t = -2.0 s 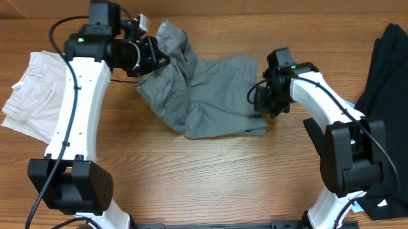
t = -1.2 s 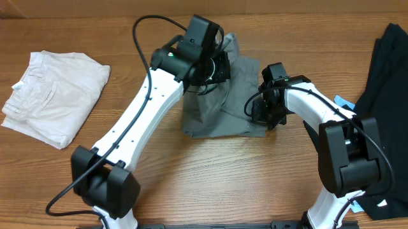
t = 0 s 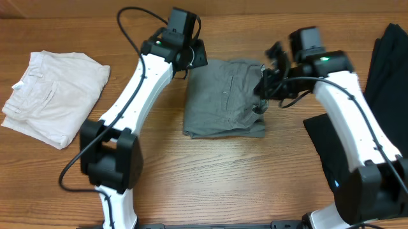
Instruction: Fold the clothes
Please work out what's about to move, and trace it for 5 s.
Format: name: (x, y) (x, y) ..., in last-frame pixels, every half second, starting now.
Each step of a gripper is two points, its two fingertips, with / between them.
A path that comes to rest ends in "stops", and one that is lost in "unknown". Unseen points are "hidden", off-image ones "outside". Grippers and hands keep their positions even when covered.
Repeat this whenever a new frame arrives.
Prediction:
grey shorts: (224, 99) (225, 101) (226, 103) (226, 105) (224, 105) (222, 105) (220, 103) (219, 103) (219, 103) (219, 104) (200, 97)
robot's left gripper: (190, 59)/(204, 56) (186, 95)/(202, 92) (183, 122)/(191, 120) (183, 105)/(203, 101) (179, 46)/(199, 45) (178, 82)/(197, 82) (167, 121)/(183, 120) (176, 64)/(205, 66) (188, 67)/(211, 76) (201, 78)/(212, 82) (193, 66)/(193, 66)
robot's right gripper: (254, 93)/(254, 93) (253, 127)/(253, 127) (258, 124)/(260, 124) (275, 117)/(279, 117) (261, 112)/(267, 113) (250, 132)/(257, 133) (257, 100)/(269, 102) (267, 89)/(284, 92) (267, 91)/(284, 94) (267, 94)/(285, 97) (267, 94)/(285, 98)

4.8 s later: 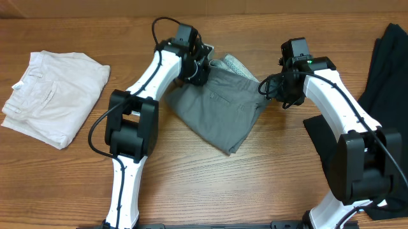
grey shorts: (219, 104) (171, 86) (136, 84) (100, 82) (65, 80) (62, 85) (60, 96) (56, 100) stops
robot's left gripper: (204, 79)/(205, 79) (154, 61)/(154, 61) (78, 46)/(79, 45) (31, 58)/(32, 57) (27, 72)/(27, 71) (21, 85)/(22, 84) (8, 104)/(22, 91) (103, 70)/(134, 62) (136, 96)/(168, 94) (124, 93)/(164, 94) (110, 122)/(142, 116)
robot's right gripper: (267, 94)/(285, 98) (267, 95)/(285, 98) (267, 96)/(285, 99) (267, 96)/(285, 100) (268, 97)/(285, 100) (268, 97)/(285, 100) (267, 97)/(286, 100) (252, 80)/(279, 86) (266, 86)/(294, 94) (275, 99)/(305, 107) (276, 112)/(306, 120)

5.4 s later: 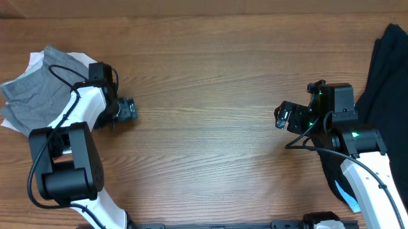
grey shorts: (52, 99) (50, 95) (50, 95) (49, 94) stops
folded beige shorts: (54, 97) (51, 95) (51, 94) (51, 93) (46, 92) stops
robot's left gripper: (107, 122)/(132, 114) (97, 83)/(123, 78) (93, 80)/(120, 75) (86, 86)/(111, 80) (64, 73)/(88, 64) (59, 74)/(84, 64) (87, 65)/(119, 60) (116, 125)/(149, 121) (104, 124)/(142, 120) (90, 140)/(130, 135) (90, 143)/(130, 138)
robot's right gripper: (276, 112)/(306, 120) (276, 112)/(306, 119) (276, 110)/(306, 118) (276, 110)/(306, 118) (276, 110)/(306, 118) (276, 110)/(306, 117) (274, 105)/(303, 112) (284, 109)/(315, 119) (305, 118)/(339, 128) (309, 125)/(343, 137) (309, 125)/(344, 135)

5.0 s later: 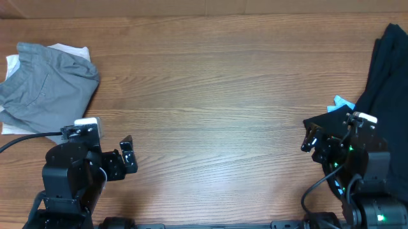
robot's left gripper: (90, 143)/(130, 138) (90, 143)/(130, 138) (90, 143)/(130, 138) (90, 143)/(130, 138) (90, 143)/(130, 138) (90, 154)/(130, 149) (109, 136)/(145, 139) (107, 132)/(142, 132) stops
robot's right gripper: (309, 125)/(344, 135) (296, 121)/(335, 115) (298, 125)/(336, 121) (291, 130)/(327, 127) stops

